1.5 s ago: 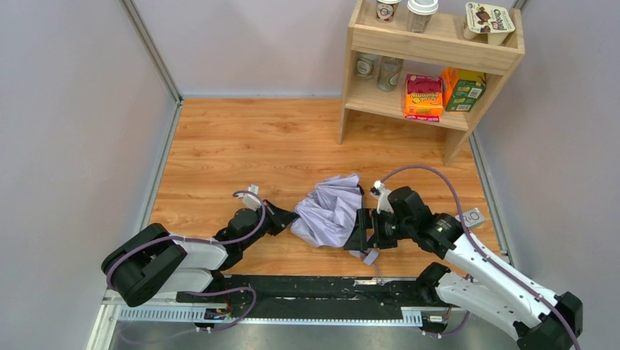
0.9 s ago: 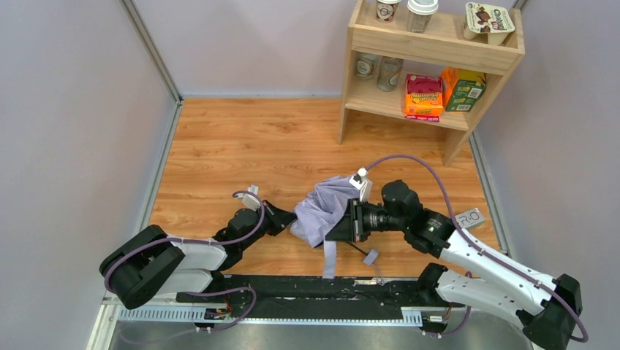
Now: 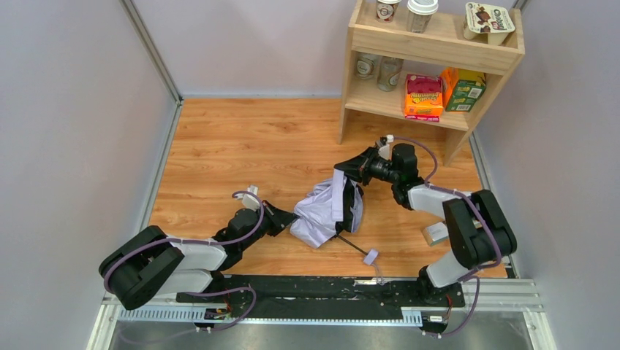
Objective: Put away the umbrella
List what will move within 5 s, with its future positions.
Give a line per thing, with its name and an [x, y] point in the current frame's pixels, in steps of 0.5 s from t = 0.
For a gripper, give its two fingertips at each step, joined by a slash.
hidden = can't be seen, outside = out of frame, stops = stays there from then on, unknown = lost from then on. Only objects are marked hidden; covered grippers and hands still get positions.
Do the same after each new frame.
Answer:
lavender folding umbrella: [330, 212] [330, 211] [330, 210] [330, 210] [329, 210] [327, 211] [324, 212] [321, 213] [320, 212] [329, 208] [366, 175]
robot's left gripper: [298, 215]/[298, 215] [297, 215]/[297, 215] [296, 215]/[296, 215] [296, 215]/[296, 215] [294, 215]/[294, 215] [293, 216]/[293, 216] [292, 216]/[292, 216] [279, 218]/[285, 213] [255, 217]/[268, 210] [253, 216]/[265, 210] [258, 217]/[271, 212]
robot's right gripper: [335, 165]/[335, 166] [340, 154]/[339, 163] [356, 152]/[370, 166] [317, 197]/[343, 179] [310, 230]/[323, 204] [313, 227]/[326, 202] [313, 234]/[326, 210] [310, 228]/[316, 217] [309, 225]/[314, 217] [322, 217]/[328, 211] [352, 177]/[359, 172]

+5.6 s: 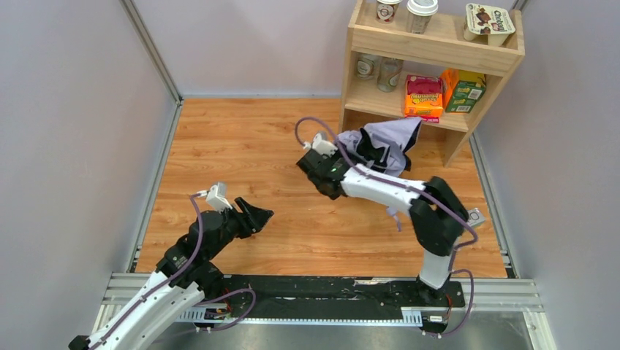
lavender folding umbrella: [382, 151] [349, 191] [339, 194] [324, 201] [321, 203] [321, 203] [320, 204] [320, 206] [321, 209] [318, 213] [313, 217]
robot's left gripper: [261, 215]/[272, 211] [255, 221]/[265, 217] [262, 228]/[273, 220] [282, 225]/[289, 211] [281, 205]/[287, 192] [287, 199]/[295, 186] [295, 190]/[297, 186] [299, 200]/[302, 195] [297, 207]/[300, 201] [290, 210]/[293, 205] [273, 210]/[283, 197]
robot's right gripper: [364, 160]/[369, 154] [335, 206]/[338, 200] [331, 210]/[334, 204] [313, 213]/[316, 207] [311, 213]/[314, 207] [311, 213]/[314, 207] [311, 213]/[314, 206] [311, 228]/[322, 211] [306, 226]/[319, 205] [307, 228]/[310, 223] [301, 226]/[305, 221]

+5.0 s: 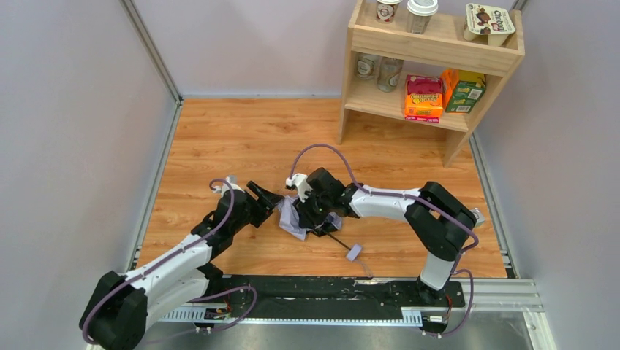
robot's left gripper: [272, 209]/[282, 196] [282, 206]/[294, 198] [298, 202]/[302, 199] [299, 203]/[301, 200] [295, 209]/[297, 206] [277, 208]/[289, 198] [290, 210]/[300, 201] [296, 202]/[296, 202] [293, 205]/[293, 205] [291, 209]/[291, 209] [276, 216]/[286, 203]
robot's right gripper: [302, 225]/[305, 221] [304, 223]/[307, 220] [306, 224]/[309, 221] [304, 230]/[316, 214] [307, 228]/[310, 222] [302, 223]/[306, 218] [302, 223]/[306, 218] [305, 225]/[317, 213] [292, 224]/[309, 203] [302, 226]/[310, 214] [299, 219]/[303, 214]

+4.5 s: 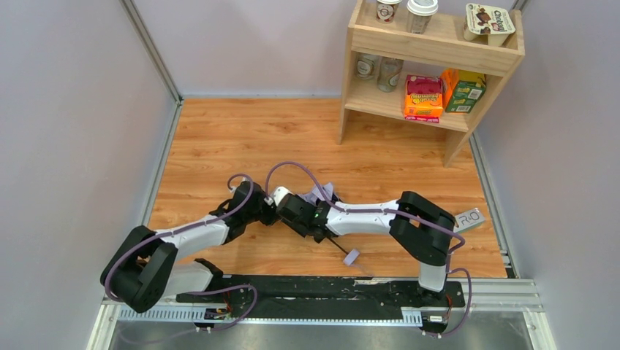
robot's left gripper: [290, 209]/[290, 209] [275, 215]/[286, 203] [279, 216]/[289, 205] [288, 206]/[292, 201] [291, 204]/[291, 204] [290, 205]/[290, 205] [280, 215]/[288, 202] [281, 209]/[290, 195] [281, 212]/[290, 194] [290, 200]/[290, 200] [290, 203]/[291, 201]
robot's right gripper: [302, 224]/[309, 215] [299, 219]/[303, 213] [296, 220]/[298, 216] [297, 217]/[299, 215] [298, 219]/[310, 210] [296, 229]/[311, 208] [304, 210]/[306, 208] [298, 211]/[301, 208] [297, 212]/[299, 209] [298, 212]/[300, 208] [296, 227]/[309, 204]

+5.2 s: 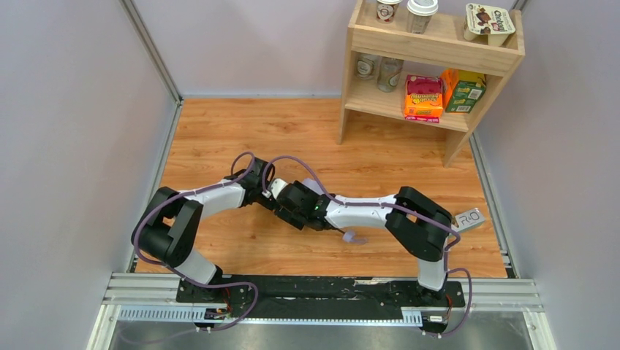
robot's left gripper: [289, 205]/[290, 203] [278, 215]/[288, 198] [282, 209]/[291, 194] [284, 208]/[291, 197] [285, 212]/[291, 202] [281, 215]/[292, 200] [286, 205]/[288, 203] [289, 209]/[293, 203] [290, 210]/[294, 204] [284, 214]/[294, 199] [290, 211]/[292, 207]
robot's right gripper: [298, 215]/[309, 198] [298, 213]/[302, 209] [293, 214]/[295, 212] [294, 216]/[298, 212] [298, 220]/[308, 208] [298, 218]/[302, 214] [294, 218]/[296, 217] [293, 228]/[307, 214] [300, 217]/[307, 209] [294, 217]/[299, 212] [295, 218]/[299, 216]

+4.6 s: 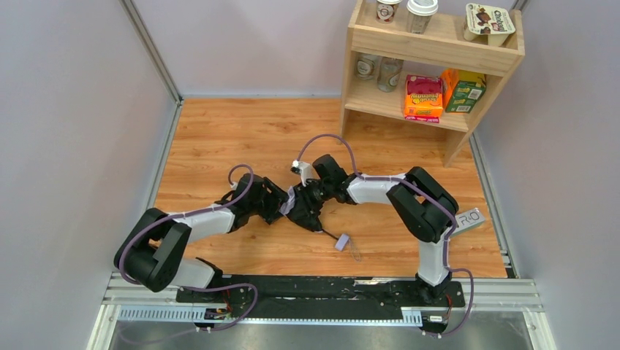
robot's right gripper: [292, 218]/[296, 215] [296, 219]/[301, 216] [305, 219]/[312, 213] [300, 224]/[317, 204] [296, 215]/[302, 207] [294, 216]/[299, 210] [291, 216]/[295, 212] [296, 220]/[310, 209] [291, 227]/[307, 208] [298, 216]/[301, 213] [292, 215]/[294, 211]

